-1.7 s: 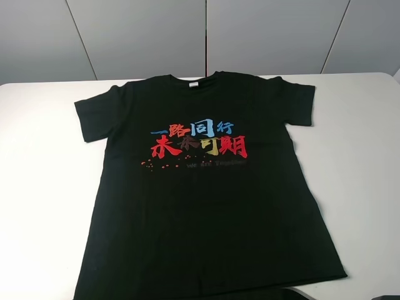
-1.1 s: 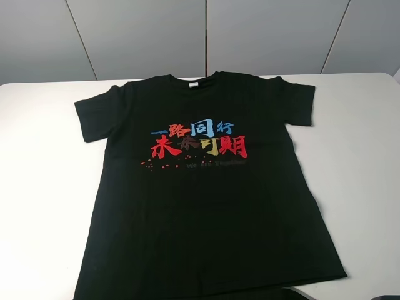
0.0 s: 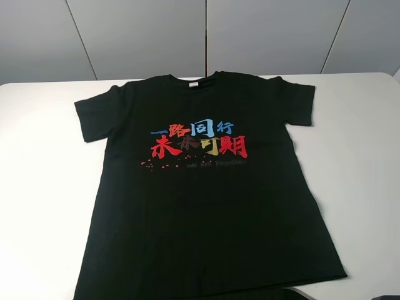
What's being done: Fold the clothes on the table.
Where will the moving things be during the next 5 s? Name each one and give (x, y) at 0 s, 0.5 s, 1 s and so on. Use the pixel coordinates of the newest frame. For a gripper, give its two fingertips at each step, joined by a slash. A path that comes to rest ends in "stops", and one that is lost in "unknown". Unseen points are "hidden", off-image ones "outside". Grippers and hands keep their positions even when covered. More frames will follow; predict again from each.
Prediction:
left gripper: outside outside outside (70, 114)/(76, 109) (104, 153)/(110, 148) (111, 163)/(117, 148) (113, 161)/(118, 146) (114, 156)/(117, 150) stops
right gripper: outside outside (342, 67)/(338, 56) (301, 111)/(296, 105) (294, 122)/(289, 116) (292, 120)/(288, 114) (290, 118)/(286, 112) (290, 116)/(286, 111) (284, 131)/(280, 124) (277, 150)/(273, 142) (277, 157)/(273, 143)

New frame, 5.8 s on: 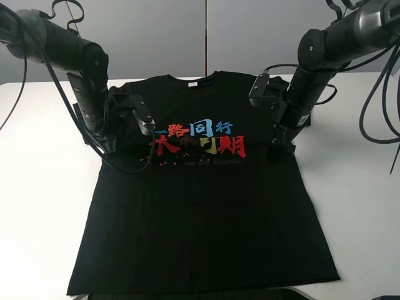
black printed T-shirt: (200, 186) (202, 183) (204, 176) (209, 147) (216, 95) (216, 67) (209, 91) (203, 114) (198, 138) (194, 159) (198, 159)
left gripper: (114, 155)/(116, 151) (114, 155)/(116, 151) (116, 149)/(118, 145) (121, 117)/(124, 113) (122, 61)/(126, 57) (113, 45)/(117, 41) (97, 77)/(101, 72) (78, 102)/(81, 97) (62, 126)/(65, 121) (59, 147)/(63, 141) (82, 139)/(85, 133)
right gripper: (275, 162)/(273, 141) (277, 151)/(274, 142) (279, 139)/(276, 135) (281, 105)/(278, 102) (290, 57)/(287, 54) (298, 39)/(294, 35) (304, 78)/(300, 73) (315, 99)/(311, 93) (322, 124)/(317, 117) (320, 151)/(316, 144) (310, 143)/(305, 137)

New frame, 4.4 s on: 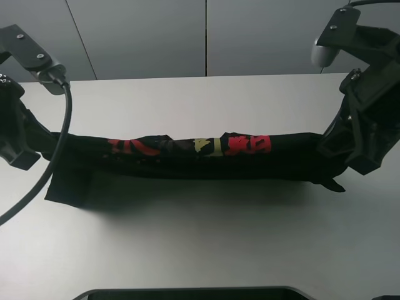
left gripper: (55, 150)/(59, 144) (77, 137)/(80, 132) (95, 140)/(99, 134) (100, 132)/(103, 127) (101, 130)/(109, 117) (87, 118)/(105, 118) (78, 143)/(102, 143) (76, 156)/(100, 155) stops
right gripper: (321, 154)/(317, 146) (313, 142)/(309, 135) (297, 145)/(292, 140) (278, 140)/(274, 136) (270, 142)/(265, 129) (274, 138)/(305, 123) (274, 139)/(320, 128) (273, 145)/(319, 140) (276, 162)/(324, 161) (270, 175)/(317, 177) (265, 179)/(310, 182)

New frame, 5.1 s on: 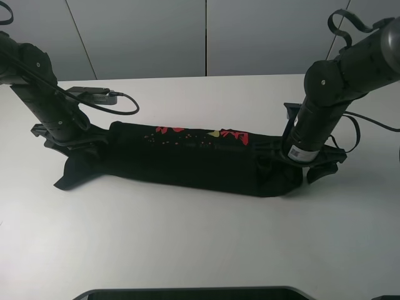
black printed T-shirt: (186, 160) (188, 158) (188, 158) (190, 158) (187, 150) (195, 142) (178, 136) (162, 139) (155, 147) (149, 154) (147, 154)
left gripper: (75, 157)/(100, 156) (75, 157)/(101, 156) (75, 157)/(101, 156) (75, 157)/(101, 156) (75, 157)/(101, 156) (76, 157)/(102, 156) (79, 157)/(105, 156) (79, 157)/(105, 156) (81, 150)/(108, 149) (82, 143)/(111, 143) (86, 117)/(115, 118)
right gripper: (264, 179)/(309, 182) (276, 176)/(282, 177) (276, 176)/(282, 177) (279, 173)/(285, 174) (271, 149)/(277, 150) (271, 117)/(276, 119) (226, 101)/(230, 105) (181, 110)/(184, 115) (163, 127)/(166, 131) (146, 144)/(149, 149) (135, 135)/(151, 145)

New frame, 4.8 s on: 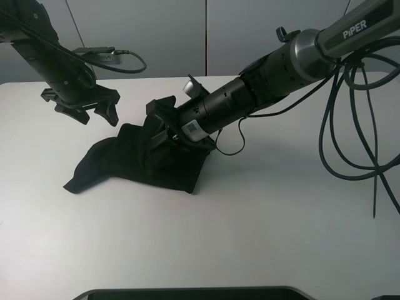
left gripper: (86, 124)/(115, 126) (87, 106)/(116, 108) (91, 106)/(119, 107) (87, 93)/(116, 96) (73, 84)/(78, 83) outside outside outside outside outside outside
right gripper: (146, 145)/(149, 149) (119, 120)/(154, 139) (157, 118)/(199, 114) (225, 111)/(233, 110) (273, 126)/(278, 131) (342, 159)/(348, 169) (384, 178)/(389, 191) outside outside outside outside

